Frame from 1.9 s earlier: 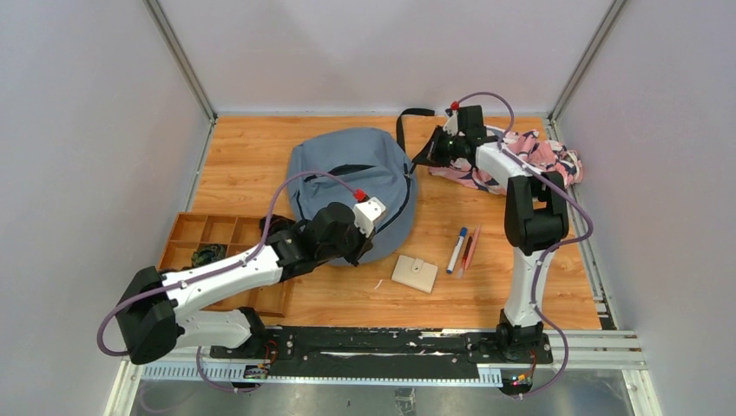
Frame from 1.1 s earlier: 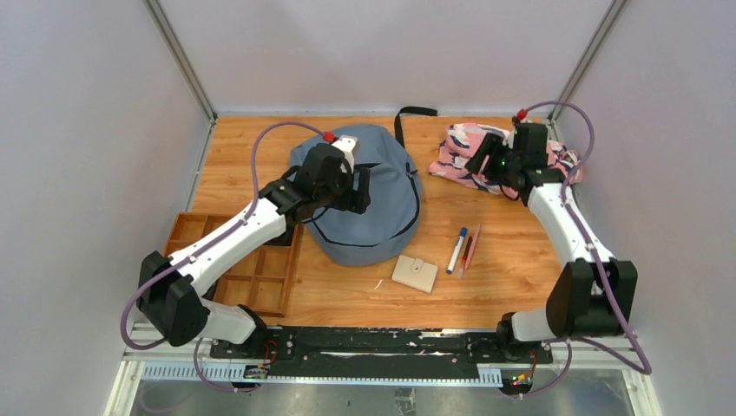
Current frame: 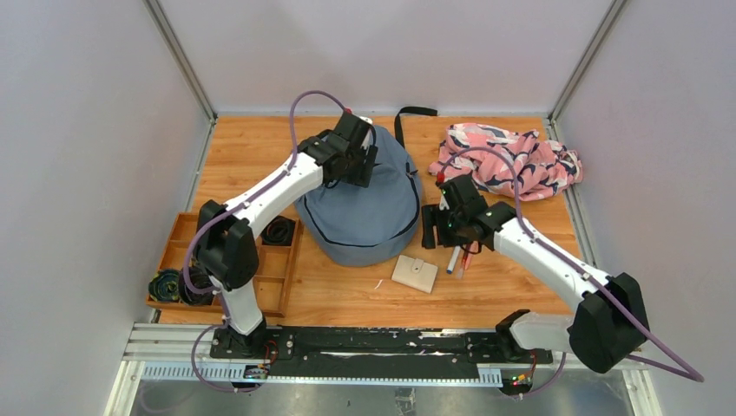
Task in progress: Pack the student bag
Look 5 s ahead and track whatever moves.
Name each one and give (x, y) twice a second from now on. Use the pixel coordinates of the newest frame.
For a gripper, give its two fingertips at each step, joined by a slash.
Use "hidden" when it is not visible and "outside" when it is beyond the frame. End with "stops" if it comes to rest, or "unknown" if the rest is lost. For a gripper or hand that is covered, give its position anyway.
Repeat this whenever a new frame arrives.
beige wallet: (415, 274) (414, 274) (410, 275) (404, 277) (399, 278) (399, 278) stops
robot's left gripper: (340, 173)/(363, 179) (322, 177)/(348, 181) (321, 185)/(347, 186) (312, 185)/(339, 186) (307, 186)/(335, 186) (309, 187)/(336, 188) (348, 235)/(370, 240) (374, 287)/(393, 291) (369, 287)/(387, 287) (366, 284)/(382, 281) (370, 284)/(385, 280)
robot's right gripper: (424, 244)/(447, 241) (416, 276)/(441, 270) (421, 271)/(434, 271) (425, 276)/(425, 276) (418, 276)/(423, 278) (417, 273)/(423, 275) (416, 280)/(423, 283) (413, 271)/(427, 273) (405, 281)/(414, 281) stops

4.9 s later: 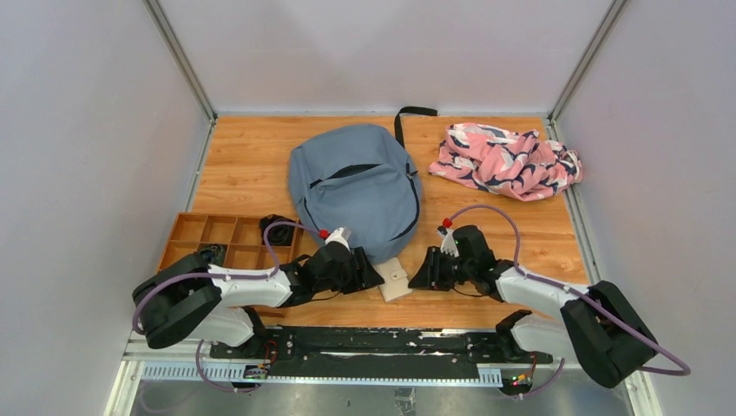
beige wallet: (393, 279) (393, 279) (396, 277) (400, 276) (412, 282) (418, 264) (421, 251) (423, 231) (415, 215) (408, 222) (402, 236)
robot's left gripper: (368, 284)/(383, 279) (377, 283)/(391, 279) (387, 284)/(401, 281) (397, 283)/(398, 283) (406, 288)/(406, 288) (413, 271)/(413, 271) (409, 248)/(423, 252) (328, 155)/(349, 154) (337, 157)/(356, 167) (334, 159)/(339, 162) (349, 165)/(349, 165)
robot's right gripper: (409, 284)/(415, 286) (406, 287)/(411, 288) (409, 286)/(409, 286) (410, 288)/(413, 288) (416, 265)/(428, 268) (420, 264)/(424, 264) (425, 252)/(425, 252) (428, 228)/(429, 228) (420, 215)/(421, 216) (377, 220)/(378, 220) (402, 238)/(403, 239)

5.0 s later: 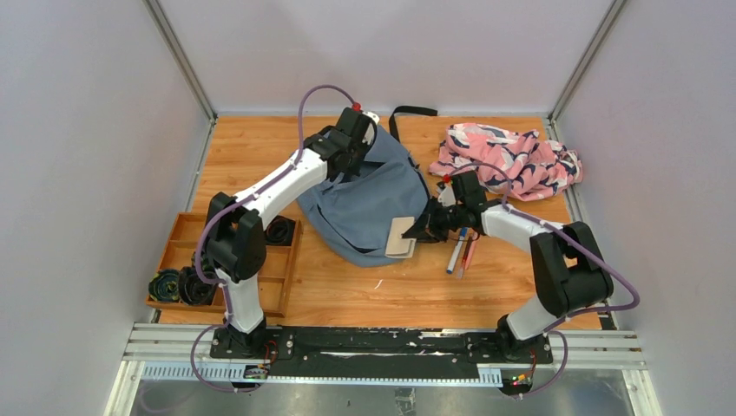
blue-grey backpack: (363, 198) (375, 205) (375, 206) (372, 206) (373, 207) (377, 209) (376, 207) (376, 206) (365, 198) stops
beige wallet: (401, 237) (409, 209) (376, 182) (373, 192) (369, 195) (372, 184) (373, 180) (373, 179) (365, 174) stops
robot's left gripper: (352, 166)/(352, 166) (369, 187)/(369, 187) (365, 184)/(365, 184) (361, 185)/(361, 185) (364, 186)/(364, 186) (369, 184)/(369, 184) (365, 177)/(365, 177) (360, 179)/(360, 179) (348, 169)/(355, 169) stops
robot's right gripper: (406, 238)/(408, 239) (414, 211)/(415, 212) (381, 183)/(382, 184) (376, 195)/(377, 196) (373, 195)/(374, 197) (373, 177)/(374, 178) (368, 168)/(384, 185) (453, 188)/(476, 202) (478, 238)/(492, 246) (475, 240)/(483, 244) (486, 244)/(490, 245)

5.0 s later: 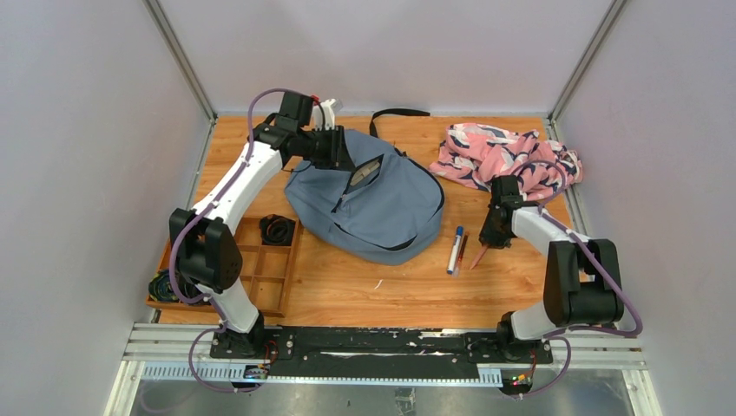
orange pen: (482, 252) (472, 237) (396, 189) (378, 187) (370, 175) (364, 170) (361, 176) stops
red pen with clear cap: (461, 255) (461, 255) (461, 255) (461, 255) (461, 255) (461, 255) (461, 255) (461, 255) (461, 255) (465, 257) (448, 224)
robot's left gripper: (349, 168)/(355, 168) (351, 173)/(357, 173) (338, 156)/(346, 156) (335, 163)/(343, 163) (332, 163)/(340, 163) (332, 168)/(340, 168) stops
robot's right gripper: (486, 244)/(490, 245) (478, 222)/(481, 223) (392, 181)/(394, 181) (374, 181)/(376, 182) (371, 166)/(373, 168) (360, 159)/(370, 167) (373, 160)/(385, 165) (465, 223)/(479, 228) (465, 245)/(476, 248) (470, 249)/(470, 249) (454, 209)/(454, 209)

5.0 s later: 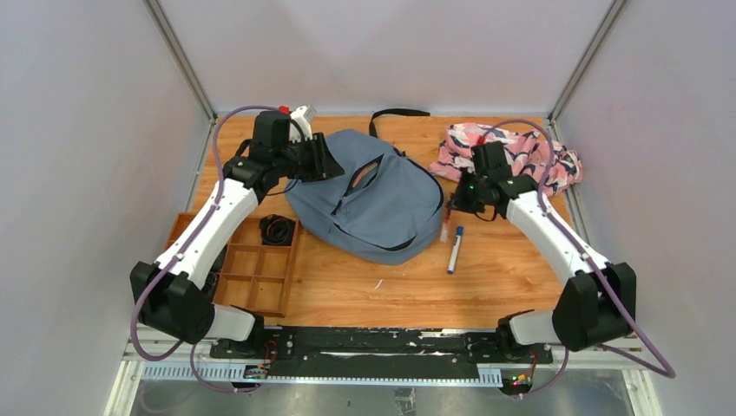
red pen with clear cap: (446, 221) (371, 197) (365, 192) (365, 179) (365, 176) (365, 178) (365, 178) (365, 178) (365, 178) (365, 178) hidden
white marker with blue cap: (455, 251) (455, 251) (455, 251) (455, 251) (455, 251) (455, 251) (455, 251) (457, 250) (452, 237) (395, 184) (375, 186)
robot's right gripper: (449, 206)/(449, 206) (369, 182)/(369, 182) (366, 182)/(366, 182) (371, 167)/(371, 167) (367, 164)/(372, 168) (377, 157)/(391, 163) (462, 237)/(481, 243) (455, 252)/(465, 254) (462, 235)/(463, 235) (388, 193)/(389, 194) (367, 193)/(367, 193)

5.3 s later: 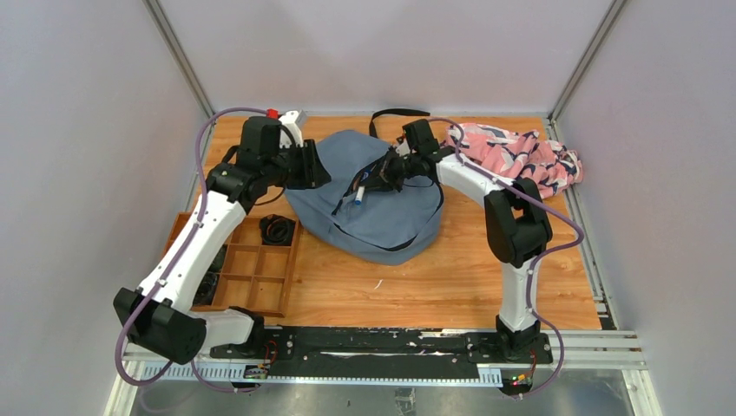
white marker with blue cap: (362, 187) (364, 177) (365, 175) hidden (367, 174) stops
robot's left gripper: (319, 177)/(331, 177) (316, 179)/(327, 179) (315, 181)/(327, 181) (309, 199)/(321, 198) (336, 207)/(348, 210) (336, 205)/(339, 206) (339, 197)/(339, 197) (360, 180)/(360, 180) (376, 155)/(376, 155) (335, 174)/(341, 174) (326, 211)/(340, 207)
robot's right gripper: (362, 187)/(362, 188) (364, 167)/(367, 170) (368, 171)/(372, 174) (371, 187)/(372, 187) (386, 197)/(394, 196) (385, 201)/(398, 200) (378, 216)/(391, 215) (381, 232)/(394, 232) (376, 243)/(389, 242) (382, 213)/(396, 210) (387, 209)/(402, 205)

